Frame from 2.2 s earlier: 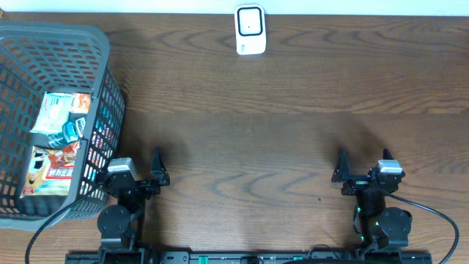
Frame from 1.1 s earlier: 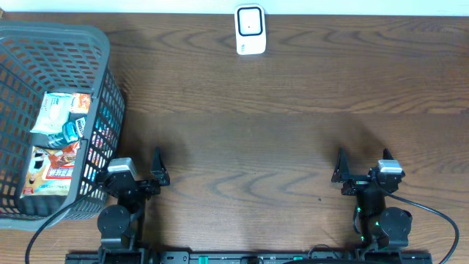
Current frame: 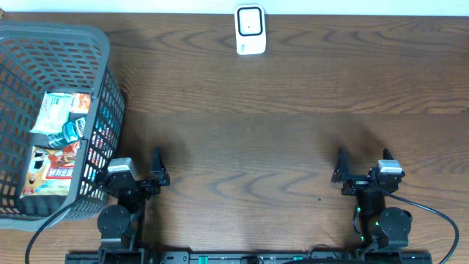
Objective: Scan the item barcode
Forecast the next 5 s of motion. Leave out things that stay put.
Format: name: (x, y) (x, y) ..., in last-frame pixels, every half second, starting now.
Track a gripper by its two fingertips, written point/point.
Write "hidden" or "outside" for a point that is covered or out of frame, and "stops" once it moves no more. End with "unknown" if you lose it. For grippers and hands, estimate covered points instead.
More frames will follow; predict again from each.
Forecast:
robot's left gripper: (117, 152)/(156, 148) (117, 152)/(156, 148) (117, 152)/(156, 148) (117, 152)/(156, 148) (117, 152)/(156, 148) (136, 145)/(173, 150) (134, 119)/(173, 122) (134, 88)/(167, 81) (26, 121)/(41, 76) (58, 143)/(67, 107) (79, 159)/(84, 128)

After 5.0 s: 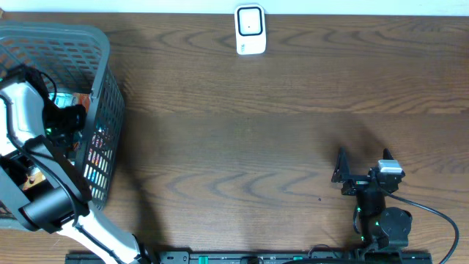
red candy bar: hidden hidden hidden (78, 150) (78, 150) hidden hidden (53, 114) (122, 120) (208, 126) (258, 131)
robot's left gripper: (79, 159)/(84, 128) (84, 157)/(85, 156) (53, 133)/(53, 131) (20, 138)/(16, 113) (53, 159)/(55, 124) (79, 168)/(84, 144) (84, 155)/(84, 154) (29, 114)/(29, 112) (159, 71)/(159, 70) (256, 104)/(257, 103) (262, 117)/(263, 117)

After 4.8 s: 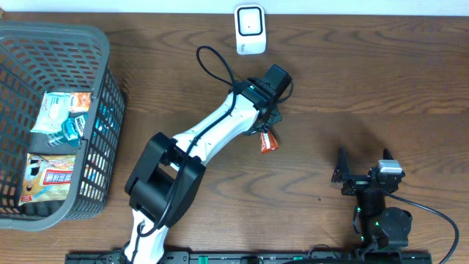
red candy bar: (260, 131) (255, 131) (251, 132) stops
yellow snack bag: (55, 178) (55, 178) (55, 178) (55, 178) (55, 178) (55, 178) (55, 178) (44, 157) (33, 136) (44, 98) (202, 69)
robot's left gripper: (261, 120)/(262, 120) (259, 114)/(261, 114) (245, 122)/(274, 111) (193, 44)/(238, 39) outside/(35, 80) (17, 187)/(33, 147) (57, 208)/(65, 173) (71, 187)/(71, 185) (39, 153)/(39, 151) (54, 103)/(55, 101) (217, 71)/(219, 70)

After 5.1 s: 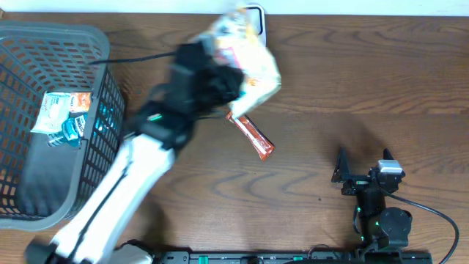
yellow snack bag: (236, 63) (276, 99) (278, 114) stops
small orange packet: (82, 103) (82, 103) (82, 103) (82, 103) (82, 103) (82, 103) hidden hidden hidden hidden (81, 116)
robot's left gripper: (243, 73)/(245, 72) (271, 115)/(273, 114) (259, 114)/(290, 104) (98, 75)/(136, 48) (37, 143)/(43, 100) (67, 134)/(62, 100) (90, 137)/(82, 107) (89, 133)/(83, 106) (82, 126)/(82, 111) (77, 140)/(78, 125) (70, 133)/(70, 130)

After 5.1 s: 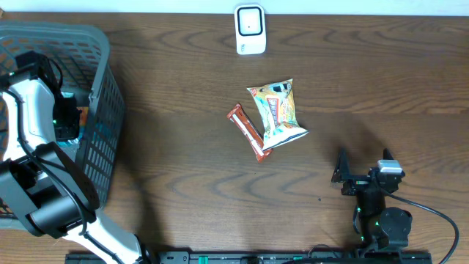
blue mouthwash bottle: (77, 135) (77, 139) (78, 140) (78, 141) (78, 141) hidden hidden (68, 134) (101, 112) (154, 98) (210, 120)
robot's left gripper: (72, 136)/(72, 132) (77, 147)/(77, 139) (80, 158)/(81, 143) (80, 157)/(81, 135) (82, 160)/(84, 129) (87, 158)/(89, 127) (86, 150)/(88, 130) (67, 152)/(69, 128) (45, 122)/(45, 92) (163, 104)/(179, 83) (207, 130)/(225, 116)

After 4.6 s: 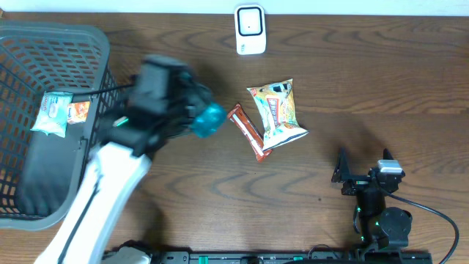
blue mouthwash bottle: (192, 107) (216, 125) (223, 135) stops
robot's left gripper: (192, 111)/(210, 93) (213, 133)/(230, 119) (211, 139)/(239, 121) (179, 118)/(212, 97) (113, 117)/(145, 88) (107, 121)/(140, 92) (96, 124)/(131, 96) (8, 131)/(46, 86) (21, 132)/(33, 90) (76, 126)/(81, 93) (85, 117)/(86, 111)

